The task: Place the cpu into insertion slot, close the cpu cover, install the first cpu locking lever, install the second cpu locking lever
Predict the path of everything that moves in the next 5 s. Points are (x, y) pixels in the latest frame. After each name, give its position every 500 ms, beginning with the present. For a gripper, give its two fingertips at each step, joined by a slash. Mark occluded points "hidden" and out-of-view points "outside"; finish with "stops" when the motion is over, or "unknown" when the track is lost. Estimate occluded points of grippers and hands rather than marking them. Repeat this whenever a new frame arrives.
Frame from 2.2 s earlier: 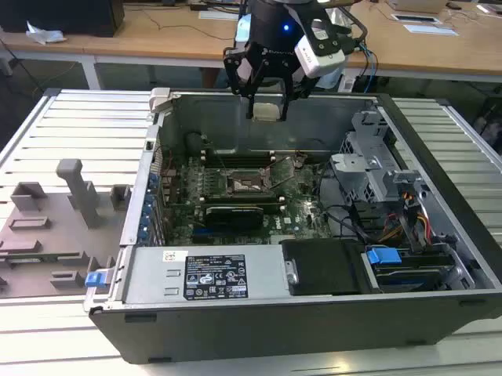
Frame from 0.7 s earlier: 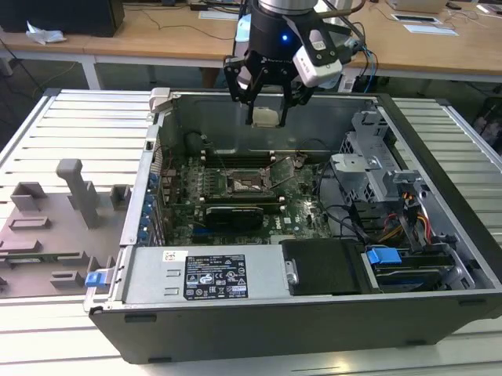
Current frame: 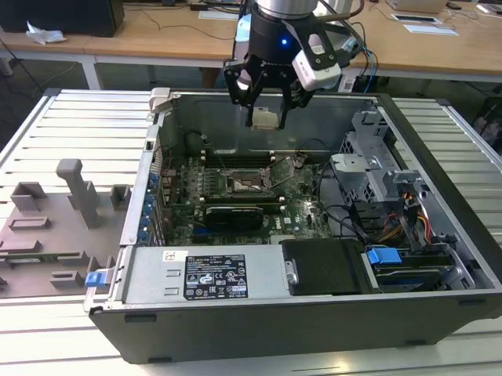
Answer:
silver square CPU: (265, 120) (265, 122) (265, 124) (264, 126) (264, 128) (264, 131) (264, 134) (263, 136) (261, 138) (257, 141) (254, 147)
gripper: (278, 126)/(251, 125) (278, 128)/(251, 127) (277, 130)/(251, 128) (277, 132)/(250, 131) (277, 134)/(250, 133) (276, 137)/(250, 136) (276, 140)/(250, 139) (275, 142)/(250, 141) (274, 144)/(249, 143) (269, 146)/(244, 145) (265, 153)/(240, 152)

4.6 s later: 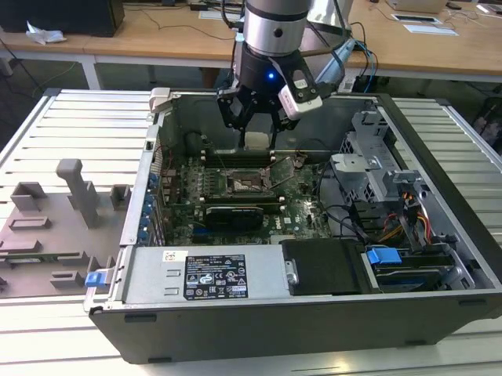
silver square CPU: (256, 141) (253, 148) (252, 154) (251, 157) (251, 160) stops
gripper: (268, 147)/(243, 146) (264, 154)/(240, 153) (264, 159)/(239, 158) (263, 163)/(239, 163) (263, 165)/(239, 165) (263, 166)/(239, 165) (263, 168)/(240, 166) stops

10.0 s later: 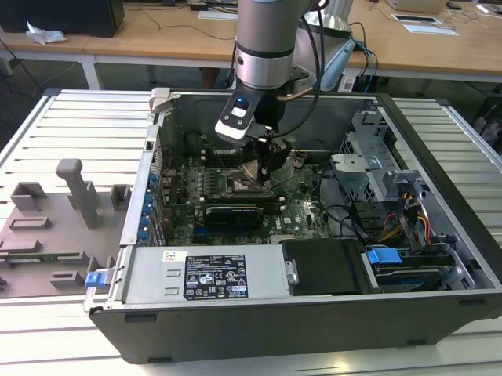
gripper: (262, 180)/(248, 166) (262, 183)/(249, 168) (261, 184)/(249, 169) (259, 184)/(250, 169) (258, 184)/(250, 169) (258, 184)/(250, 169) (257, 184)/(250, 169) (256, 185)/(250, 169) stops

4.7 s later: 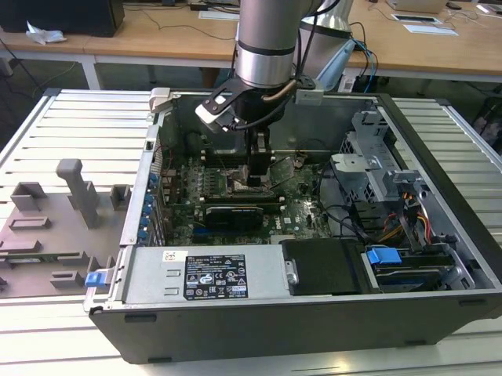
silver square CPU: (253, 172) (252, 172) (252, 172) (252, 172) (250, 168) (250, 164) (250, 161) (249, 158) (249, 163) (248, 168) (248, 173)
gripper: (253, 185)/(251, 169) (252, 185)/(251, 169) (250, 185)/(252, 169) (249, 184)/(252, 168) (250, 180)/(250, 164) (250, 180)/(250, 164) (249, 173)/(249, 157) (249, 170)/(249, 155) (248, 177)/(248, 161) (248, 181)/(248, 166) (247, 185)/(247, 169)

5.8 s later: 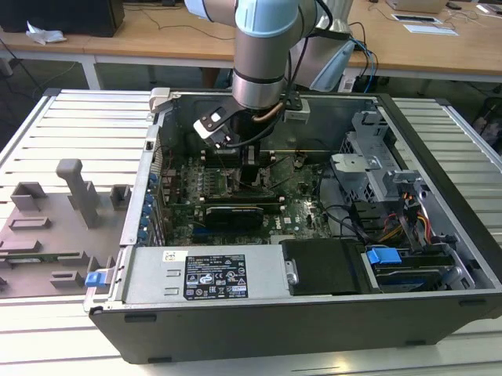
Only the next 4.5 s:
gripper: (245, 188)/(245, 173) (245, 190)/(245, 175) (245, 191)/(245, 175) (245, 192)/(245, 174) (245, 189)/(245, 171) (246, 181)/(245, 168) (246, 171)/(246, 169) (246, 164)/(246, 164) (247, 156)/(247, 156) (247, 155)/(247, 155)

